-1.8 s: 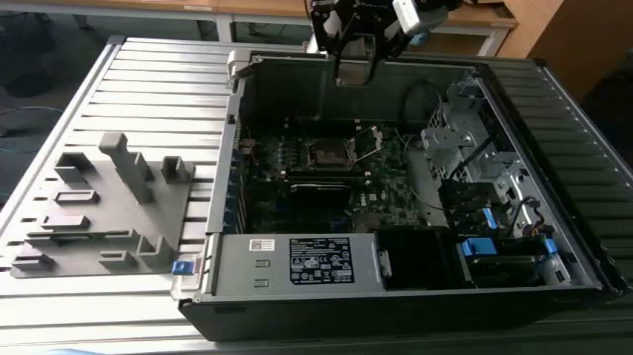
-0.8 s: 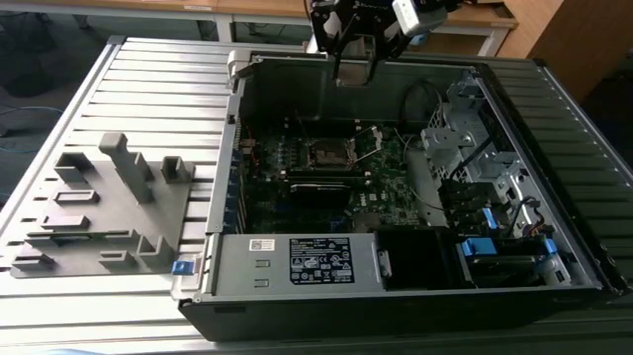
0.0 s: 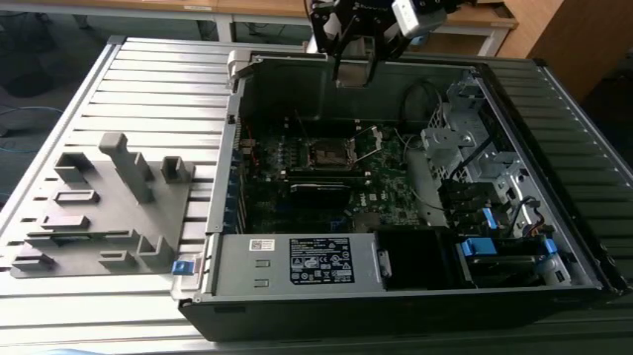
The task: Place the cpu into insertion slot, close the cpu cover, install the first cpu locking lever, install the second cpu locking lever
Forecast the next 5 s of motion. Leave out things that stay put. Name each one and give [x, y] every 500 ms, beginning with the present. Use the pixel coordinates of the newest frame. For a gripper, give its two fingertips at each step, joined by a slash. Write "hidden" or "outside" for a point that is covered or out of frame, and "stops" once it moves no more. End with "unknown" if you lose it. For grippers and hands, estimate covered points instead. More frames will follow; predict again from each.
square silver CPU: [352, 75] [352, 78] [352, 79] [351, 80] [351, 81] [351, 82] [351, 83] [351, 85] stops

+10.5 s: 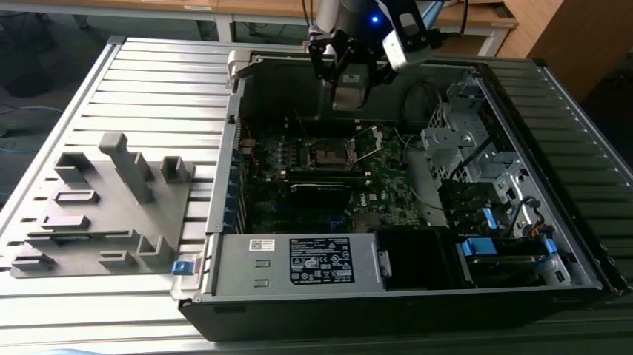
square silver CPU: [348, 98] [347, 100] [347, 104] [346, 108] [344, 112] [340, 116] [338, 120] [336, 123] [335, 126] stops
gripper: [360, 101]/[334, 100] [360, 103]/[334, 102] [359, 106]/[333, 105] [358, 110]/[333, 109] [357, 114]/[332, 113] [353, 117]/[328, 116] [350, 120]/[325, 120] [348, 124]/[324, 123] [348, 125]/[324, 124] stops

